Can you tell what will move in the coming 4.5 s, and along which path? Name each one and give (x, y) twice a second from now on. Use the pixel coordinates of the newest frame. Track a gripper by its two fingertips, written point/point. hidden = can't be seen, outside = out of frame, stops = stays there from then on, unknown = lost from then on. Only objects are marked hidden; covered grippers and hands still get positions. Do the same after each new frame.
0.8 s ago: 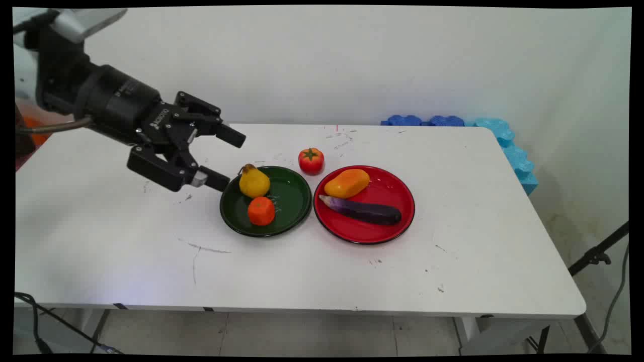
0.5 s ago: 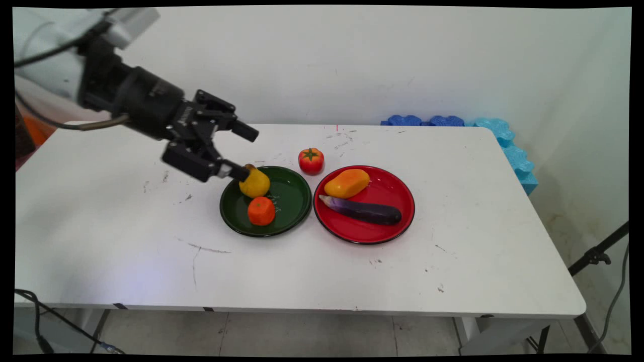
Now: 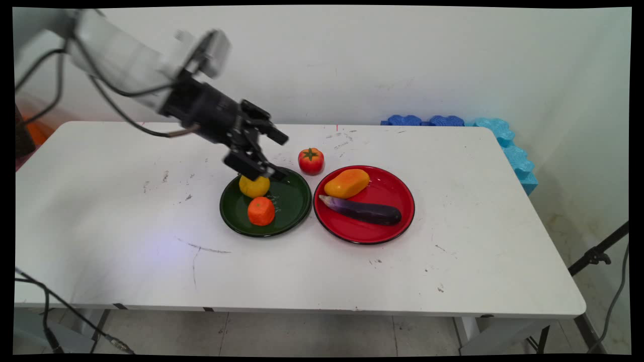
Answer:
purple eggplant: (362, 211) (362, 211) (362, 211) (362, 211) (362, 211) (365, 207) (362, 201) (349, 212) (331, 235) (313, 259)
black robot gripper: (282, 177)/(286, 141) (317, 193)/(319, 159) (336, 204)/(342, 175) (352, 213)/(361, 189) (361, 215)/(370, 200) (367, 211)/(372, 201) (365, 205)/(370, 194) (352, 217)/(357, 205) (334, 241)/(341, 228) (316, 266)/(324, 252)

